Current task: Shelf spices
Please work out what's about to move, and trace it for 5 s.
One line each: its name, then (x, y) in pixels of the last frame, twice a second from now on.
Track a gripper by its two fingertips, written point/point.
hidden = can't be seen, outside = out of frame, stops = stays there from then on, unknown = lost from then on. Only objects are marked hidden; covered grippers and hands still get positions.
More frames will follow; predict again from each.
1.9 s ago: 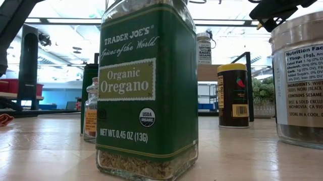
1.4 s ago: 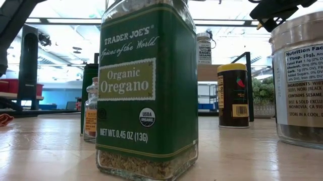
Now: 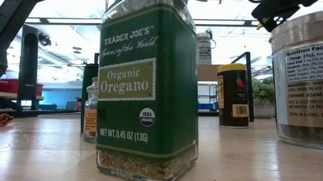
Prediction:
robot's left gripper: (175, 50)/(175, 50) (177, 49)/(177, 49) (176, 48)/(176, 48) (176, 42)/(176, 42) (174, 49)/(174, 49) (178, 53)/(178, 53) (179, 52)/(179, 52) (177, 54)/(177, 54) (179, 52)/(179, 52) (179, 39)/(179, 39) (167, 48)/(167, 48)

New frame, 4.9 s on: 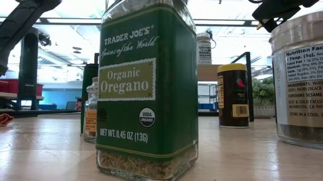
robot's left gripper: (169, 46)/(169, 46) (163, 58)/(163, 58) (164, 61)/(164, 61) (162, 63)/(162, 63) (161, 57)/(161, 57) (161, 14)/(161, 14) outside (134, 7)/(134, 7) (128, 36)/(125, 25) (115, 38)/(111, 19) (115, 66)/(114, 55)
robot's right gripper: (255, 17)/(255, 17) (255, 17)/(255, 17) (255, 16)/(255, 17) (255, 17)/(255, 17) (255, 17)/(255, 17) (255, 15)/(254, 16) (253, 11)/(253, 11) (250, 4)/(250, 4) (247, 5)/(247, 5) (247, 4)/(246, 4) (246, 2)/(246, 2)

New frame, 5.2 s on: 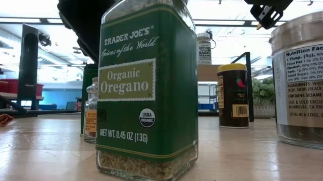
robot's left gripper: (113, 78)/(111, 70) (124, 60)/(122, 49) (118, 70)/(116, 60) (124, 71)/(123, 64) (136, 66)/(138, 61) (153, 43)/(158, 32) (168, 32)/(175, 16) (169, 33)/(177, 12) (133, 66)/(139, 59) (119, 93)/(122, 91) (120, 88)/(121, 86)

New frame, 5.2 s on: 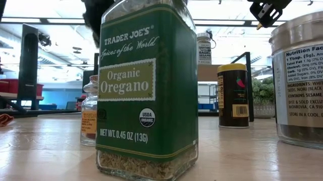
robot's left gripper: (125, 73)/(126, 70) (152, 16)/(151, 8) (161, 36)/(161, 33) (167, 48)/(167, 46) (168, 51)/(169, 50) (168, 52)/(169, 50) (167, 52)/(169, 50) (167, 52)/(168, 51) (168, 47)/(170, 46) (165, 38)/(167, 35) (159, 46)/(160, 43)
robot's right gripper: outside outside outside outside (249, 2)/(249, 2) (249, 3)/(249, 3) (251, 2)/(251, 2) (251, 1)/(251, 2) (251, 1)/(251, 2) (251, 2)/(250, 2) outside

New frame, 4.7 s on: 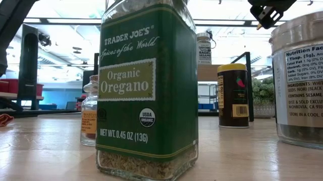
robot's left gripper: (163, 36)/(165, 32) (159, 52)/(161, 50) (157, 56)/(158, 54) (173, 48)/(176, 46) (179, 46)/(183, 44) (178, 46)/(182, 44) (179, 45)/(183, 43) (174, 23)/(176, 19) (146, 12)/(146, 2) (115, 28)/(111, 17) (103, 61)/(98, 55)
robot's right gripper: (251, 2)/(251, 2) outside outside outside outside outside outside outside outside (225, 4)/(225, 4) outside/(195, 1)

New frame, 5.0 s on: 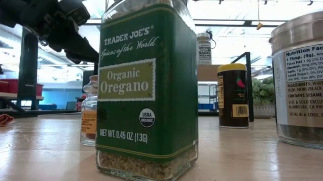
brown chili shaker with yellow lid: (233, 96) (233, 96) (233, 96) (233, 96) (234, 96) (233, 96) (239, 70) (245, 44) (240, 34) (227, 33) (222, 45)
robot's left gripper: (103, 61)/(98, 55) (102, 61)/(97, 53) (102, 57)/(97, 49) (102, 57)/(96, 49) stops
robot's right gripper: outside/(195, 1) (203, 11)/(198, 23) (211, 46)/(202, 55) (233, 64)/(219, 67) (239, 78)/(227, 79) (239, 77)/(223, 77) (225, 71)/(210, 72) (246, 24)/(238, 33) (231, 13)/(229, 20) (227, 21)/(229, 25) (219, 37)/(222, 41)

